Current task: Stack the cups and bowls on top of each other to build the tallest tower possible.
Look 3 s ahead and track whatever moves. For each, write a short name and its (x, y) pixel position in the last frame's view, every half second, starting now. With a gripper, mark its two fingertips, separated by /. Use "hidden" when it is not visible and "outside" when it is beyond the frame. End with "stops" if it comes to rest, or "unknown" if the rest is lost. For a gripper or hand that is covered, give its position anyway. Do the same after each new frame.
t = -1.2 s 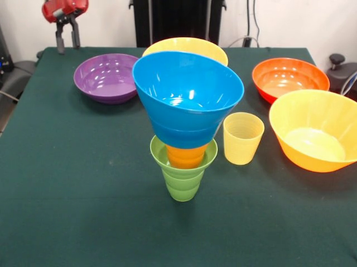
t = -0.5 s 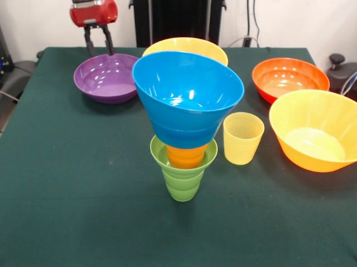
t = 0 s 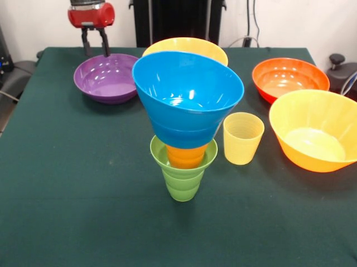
purple bowl: (110, 79) (110, 79) (106, 75) (101, 67) (99, 61) stops
gripper: (114, 51)/(100, 51) (105, 49)/(92, 48) (101, 52)/(89, 50) (106, 60)/(96, 58) stops

